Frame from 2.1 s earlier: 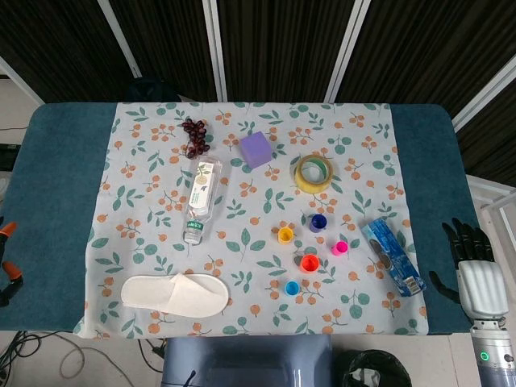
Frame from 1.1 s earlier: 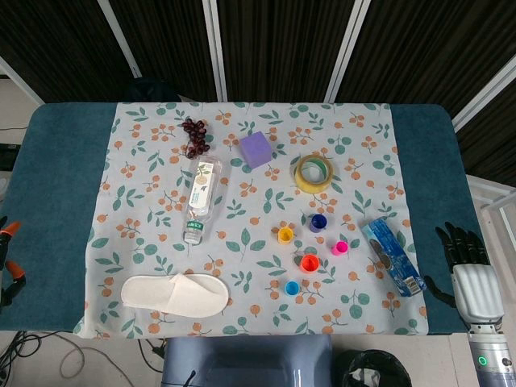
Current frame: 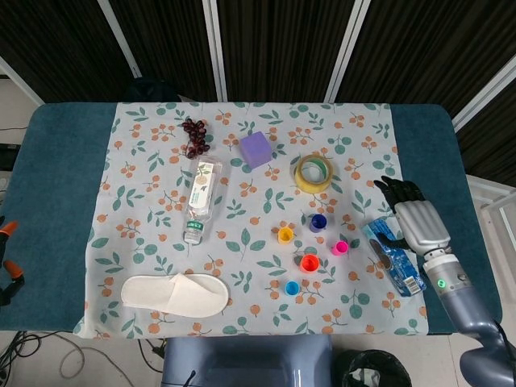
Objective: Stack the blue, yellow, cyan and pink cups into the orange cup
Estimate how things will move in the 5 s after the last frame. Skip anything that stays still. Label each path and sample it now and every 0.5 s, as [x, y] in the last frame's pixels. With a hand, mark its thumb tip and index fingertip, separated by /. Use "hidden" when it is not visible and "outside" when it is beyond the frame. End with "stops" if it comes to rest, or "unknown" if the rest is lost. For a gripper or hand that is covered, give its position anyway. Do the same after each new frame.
dark blue cup: [318, 223] [318, 223] [318, 223] [318, 223] [318, 223] [318, 223] [318, 223] [314, 225] [317, 230] [317, 253] [313, 264]
right robot hand: [379, 235]/[375, 182] [329, 228]/[320, 195] [322, 230]/[315, 202] [323, 231]/[318, 206] [320, 234]/[315, 211] [320, 233]/[316, 212] [322, 231]/[320, 213] [318, 232]/[315, 215] [322, 238]/[319, 220] [322, 261]/[318, 242] [319, 272]/[314, 253]

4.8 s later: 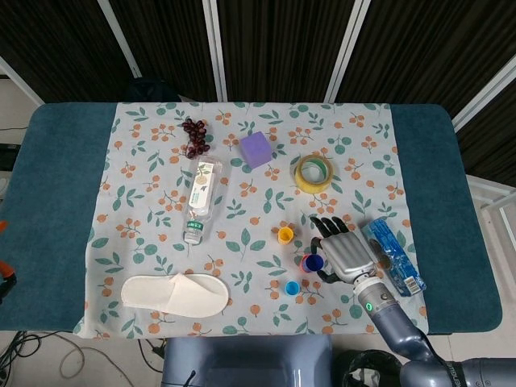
right robot hand: [318, 272]/[314, 253] [320, 272]/[315, 254] [321, 269]/[318, 251] [318, 273]/[307, 234] [309, 261]/[299, 223] [297, 251]/[288, 219] [287, 247]/[281, 224] [288, 245]/[283, 226] [287, 244]/[283, 226] [287, 243]/[283, 225] [292, 241]/[289, 224]

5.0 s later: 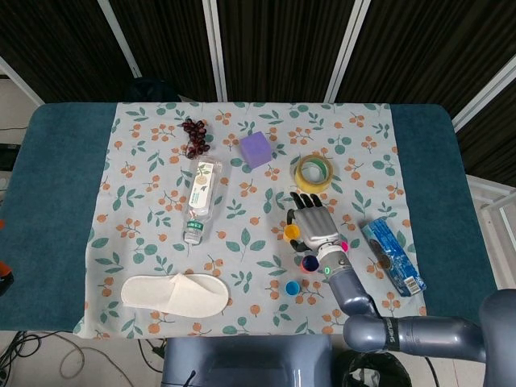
yellow cup: [291, 233] [310, 256] [315, 262] [311, 263] [310, 264] hidden hidden hidden hidden hidden hidden
right robot hand: [292, 241]/[289, 224] [314, 265]/[308, 247] [317, 272]/[313, 253] [317, 274]/[308, 245] [316, 274]/[306, 242] [305, 286]/[293, 256] [293, 298]/[279, 271] [293, 299]/[281, 273] [295, 298]/[285, 276] stops

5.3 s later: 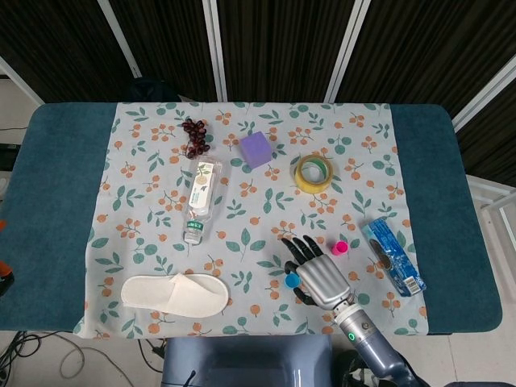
cyan cup: [292, 281] [301, 266] [309, 258] [312, 261] stops
pink cup: [339, 248] hidden hidden hidden [339, 248] [339, 248] [339, 248] [339, 248] [339, 248] [330, 251] [315, 258]
right robot hand: [295, 289]/[287, 273] [304, 275]/[297, 257] [312, 267]/[305, 250] [318, 270]/[309, 246] [330, 262]/[320, 232] [344, 255]/[336, 230] [348, 256]/[342, 235] [346, 256]/[342, 239] [343, 255]/[339, 240] [335, 257]/[331, 243] [322, 265]/[316, 250]

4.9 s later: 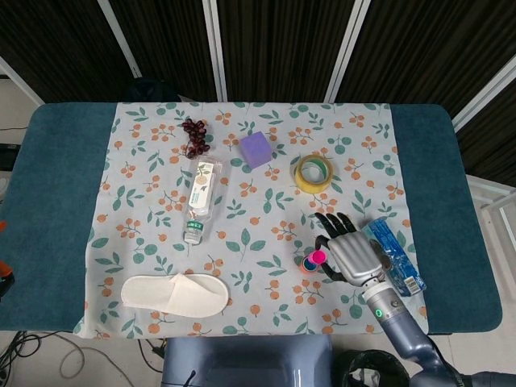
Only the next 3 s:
right robot hand: [323, 264]/[318, 249] [315, 269]/[309, 254] [318, 269]/[312, 254] [324, 273]/[310, 235] [366, 270]/[360, 223] [412, 284]/[417, 236] [414, 289]/[418, 242]

